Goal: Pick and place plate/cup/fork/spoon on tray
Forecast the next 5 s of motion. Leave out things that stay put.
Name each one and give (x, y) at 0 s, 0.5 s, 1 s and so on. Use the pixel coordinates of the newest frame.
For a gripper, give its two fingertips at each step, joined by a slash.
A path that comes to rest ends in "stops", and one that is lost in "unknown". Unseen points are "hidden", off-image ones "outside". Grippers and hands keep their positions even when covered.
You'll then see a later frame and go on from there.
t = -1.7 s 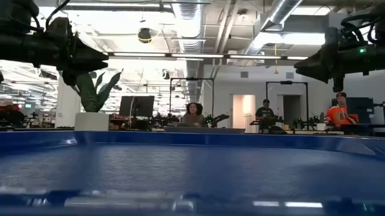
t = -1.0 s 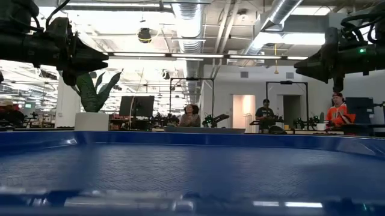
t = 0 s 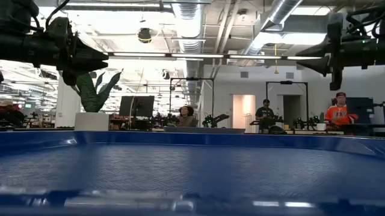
robot's left gripper: (108, 63)/(108, 57) (107, 58)/(108, 51) (103, 22)/(98, 9) outside (91, 3)/outside outside (43, 5)/outside (7, 4)/outside outside outside outside
robot's right gripper: (295, 53)/(296, 61) (297, 67)/(300, 74) (302, 23)/(303, 34) (253, 11)/(256, 27) outside/(188, 10) outside outside/(135, 13) (138, 6)/(146, 26) (137, 5)/(145, 25) stops

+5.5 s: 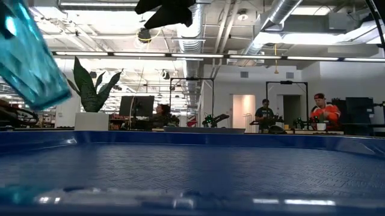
teal faceted plastic cup: (22, 53) (45, 59) (69, 65) (93, 71) (105, 71) (109, 77) (106, 86) (109, 88) stops
robot's left gripper: (7, 37)/(7, 37) (85, 39)/(85, 39) (120, 62)/(120, 62) (101, 60)/(101, 60) (122, 68)/(122, 68) (117, 64)/(117, 64) (114, 82)/(114, 82) (120, 79)/(120, 79) (126, 82)/(118, 78) (141, 64)/(135, 55) (150, 5)/outside
robot's right gripper: (136, 12)/(146, 27) (179, 12)/(185, 29) (249, 1)/(251, 16) outside outside outside outside outside outside outside (267, 28)/(280, 30)

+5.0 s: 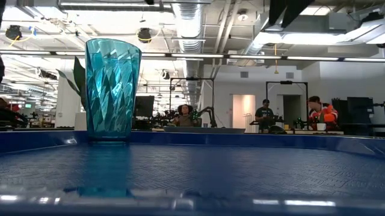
gray-blue plate: (205, 131) (205, 131) (205, 131) (205, 131) (201, 130) (206, 124) (215, 99) (222, 62) (224, 23) (236, 2) (247, 0)
robot's left gripper: (150, 5)/outside outside outside (102, 8)/outside (97, 16)/(101, 5) stops
robot's right gripper: (267, 28)/(280, 30) (248, 96)/(264, 99) (234, 132)/(251, 133) (233, 138)/(245, 140) (239, 138)/(239, 138) (240, 125)/(240, 125) (247, 97)/(247, 97) (249, 66)/(250, 66) (249, 35)/(249, 36) (248, 18)/(248, 18) (264, 7)/(264, 9)

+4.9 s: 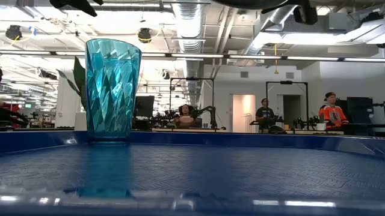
gray-blue plate: (248, 0) (244, 2) (226, 13) (190, 30) (153, 48) (145, 72) (137, 62) (136, 59) (137, 59) (136, 57) (132, 48)
robot's right gripper: (260, 7)/(260, 8) (273, 15)/(274, 17) (281, 55)/(282, 57) (264, 93)/(266, 95) (232, 100)/(233, 102) (227, 105)/(229, 107) (223, 102)/(225, 104) (223, 102)/(225, 104) (223, 102)/(225, 104) (223, 102)/(225, 104) (220, 98)/(221, 101)

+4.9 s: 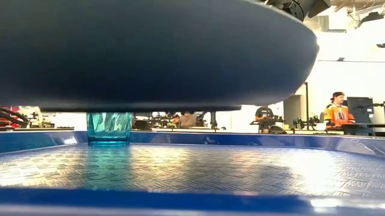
gray-blue plate: (132, 49) (131, 44) (131, 44) (127, 44) (118, 46) (108, 47) (101, 47) (99, 49) (88, 37) (94, 43) (96, 59)
robot's right gripper: (221, 99)/(222, 102) (220, 99)/(222, 101) (220, 99)/(222, 101) (219, 98)/(221, 100) (206, 100)/(208, 102) (207, 101)/(209, 104) (206, 102)/(208, 104) (206, 102)/(208, 104) (201, 95)/(203, 98) (205, 98)/(207, 101) (205, 99)/(207, 101)

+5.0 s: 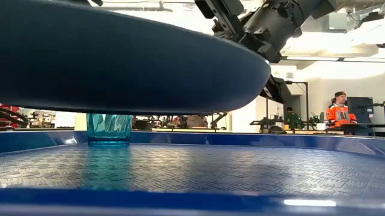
gray-blue plate: (96, 59) (93, 103) (87, 79) (90, 138) (84, 132) (84, 142) stops
robot's right gripper: (205, 99)/(207, 101) (196, 112)/(199, 115) (196, 112)/(198, 114) (195, 112)/(200, 117) (192, 109)/(202, 119) (189, 104)/(206, 123) (197, 93)/(215, 114) (237, 87)/(253, 95) (329, 85)/(334, 82) (361, 76)/(356, 74) (384, 113)/(373, 112)

